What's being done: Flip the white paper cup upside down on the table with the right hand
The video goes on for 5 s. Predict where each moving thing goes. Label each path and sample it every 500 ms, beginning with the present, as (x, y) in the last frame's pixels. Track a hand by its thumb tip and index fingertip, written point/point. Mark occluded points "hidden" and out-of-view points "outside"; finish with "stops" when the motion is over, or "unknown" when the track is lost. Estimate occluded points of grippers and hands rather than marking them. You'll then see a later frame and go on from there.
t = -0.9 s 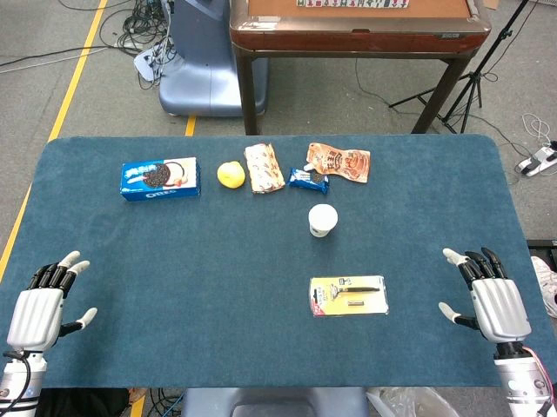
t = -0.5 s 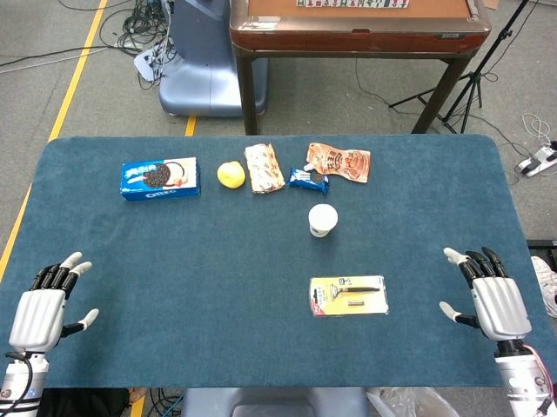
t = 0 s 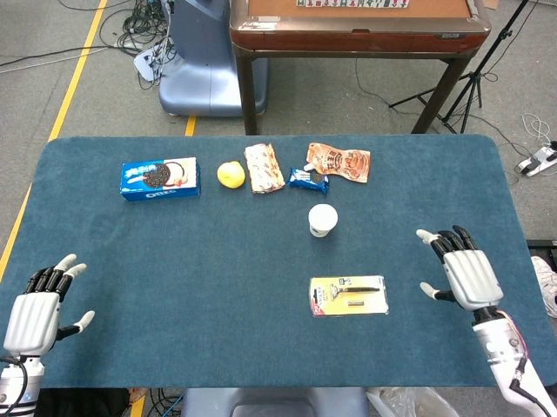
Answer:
white paper cup: (323, 220) (323, 220) (323, 220) (322, 220) (323, 221) (322, 220) hidden hidden (306, 239) stops
left robot hand: (93, 312)/(85, 265) (88, 315)/(79, 268) (83, 317)/(73, 270) (80, 317)/(69, 270) (80, 317)/(70, 271) (78, 319)/(68, 272) (75, 321)/(64, 275) (74, 322)/(62, 276) (74, 323)/(61, 276) (77, 322)/(65, 276) (77, 321)/(67, 275)
right robot hand: (421, 284)/(418, 231) (371, 252)/(359, 203) (340, 241)/(327, 196) (324, 237)/(311, 196) (323, 235)/(311, 202) (320, 231)/(312, 207) (313, 232)/(300, 215) (312, 244)/(287, 216) (317, 253)/(288, 210) (328, 252)/(307, 212) (325, 251)/(310, 220)

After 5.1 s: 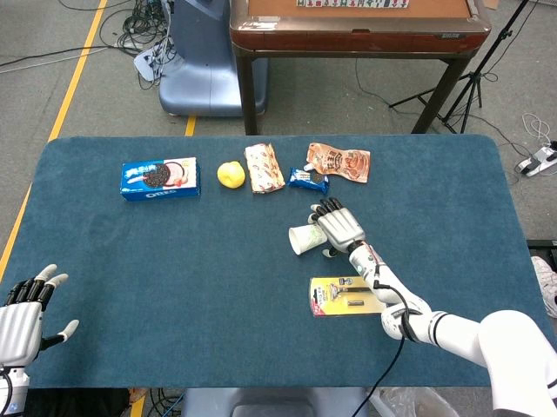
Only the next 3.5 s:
right robot hand: (324, 251)/(310, 222) (322, 244)/(308, 223) (315, 238)/(303, 221) (312, 240)/(289, 215) (317, 244)/(287, 205) (335, 244)/(316, 195) (382, 260)/(378, 206) (421, 286)/(426, 232)

